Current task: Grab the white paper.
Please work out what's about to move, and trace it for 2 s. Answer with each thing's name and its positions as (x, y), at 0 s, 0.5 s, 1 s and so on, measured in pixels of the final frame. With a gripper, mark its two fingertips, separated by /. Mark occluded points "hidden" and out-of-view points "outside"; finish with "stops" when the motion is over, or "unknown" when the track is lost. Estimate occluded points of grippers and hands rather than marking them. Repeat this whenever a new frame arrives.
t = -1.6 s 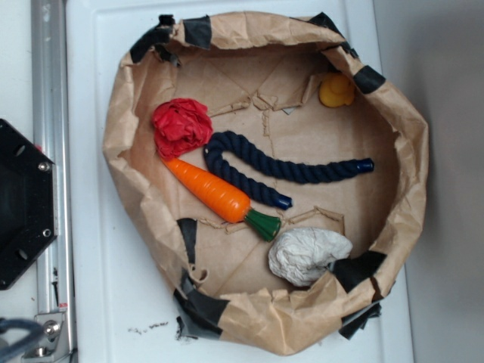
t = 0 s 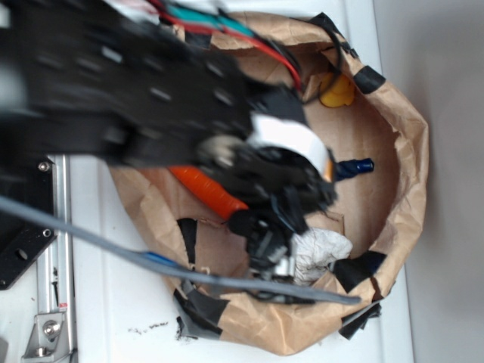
crumpled white paper: (309, 256) (310, 263) (309, 261) (297, 218) (283, 165)
robot's right gripper: (292, 193)/(282, 270) (320, 241)/(302, 311) (313, 246)/(302, 298) (292, 192)/(289, 244) (262, 125)/(271, 189)

